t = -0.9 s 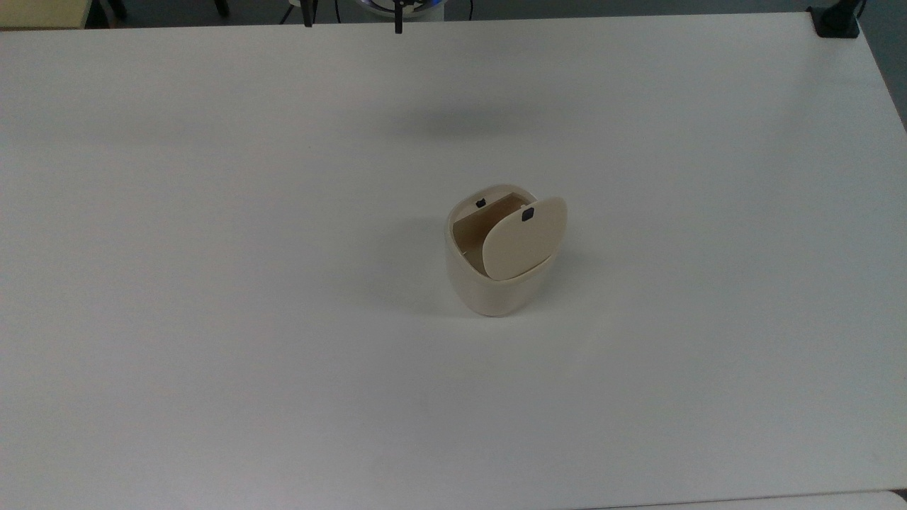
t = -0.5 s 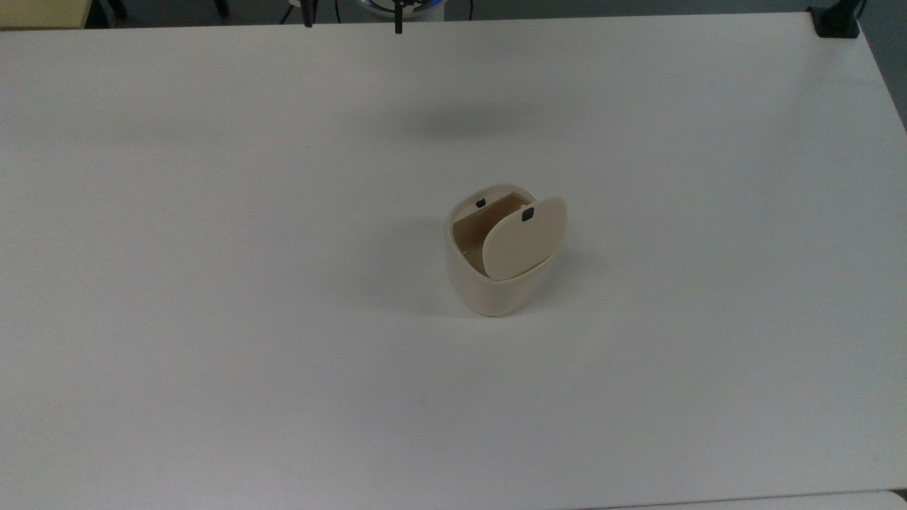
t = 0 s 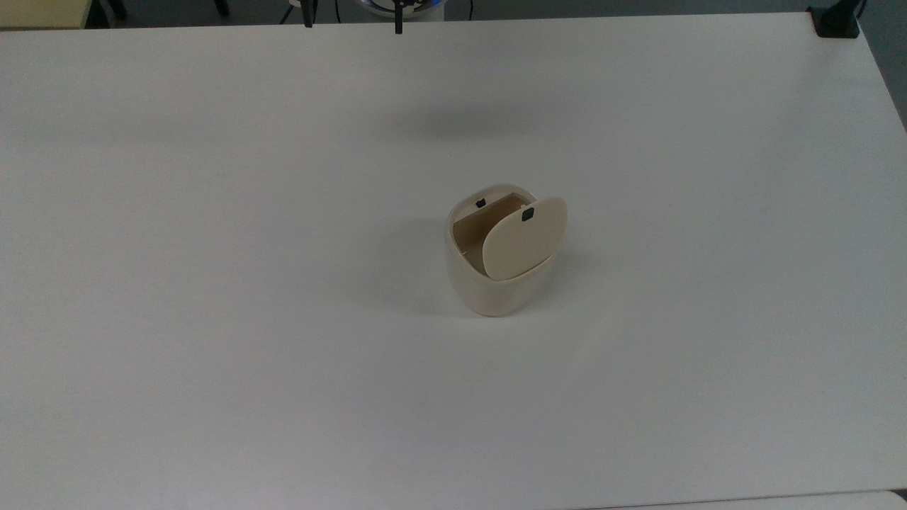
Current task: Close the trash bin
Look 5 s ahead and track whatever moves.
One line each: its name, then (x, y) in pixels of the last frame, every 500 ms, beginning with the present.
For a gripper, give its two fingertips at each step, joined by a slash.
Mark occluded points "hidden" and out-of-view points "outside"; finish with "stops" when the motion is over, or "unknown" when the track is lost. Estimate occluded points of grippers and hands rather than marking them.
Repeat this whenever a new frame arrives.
beige trash bin lid: (524, 238) (524, 238) (524, 238) (524, 238) (524, 238) (524, 238) (524, 237) (519, 234) (509, 230) (504, 231) (502, 232)
gripper: (316, 25)/(397, 31) (338, 36)/(377, 38) (363, 49)/(364, 49) (415, 101)/(415, 101) (501, 162)/(501, 162) (526, 204)/(527, 204) (538, 224)/(539, 224) (529, 219)/(530, 219) (506, 209)/(507, 209) (495, 225)/(496, 224) (494, 228)/(495, 228)

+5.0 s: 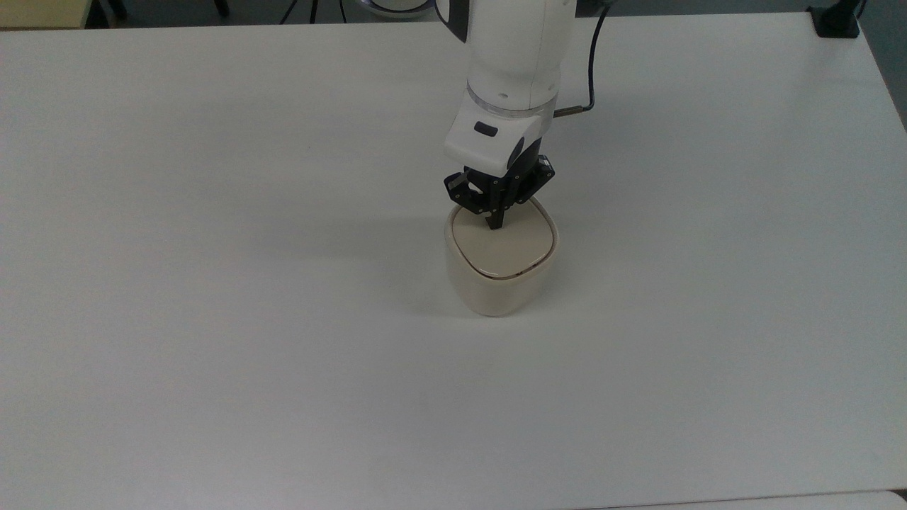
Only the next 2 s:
gripper: (494, 228)/(495, 228) (494, 228)/(494, 227) (454, 159)/(456, 159) (385, 85)/(387, 85) (348, 54)/(361, 56)

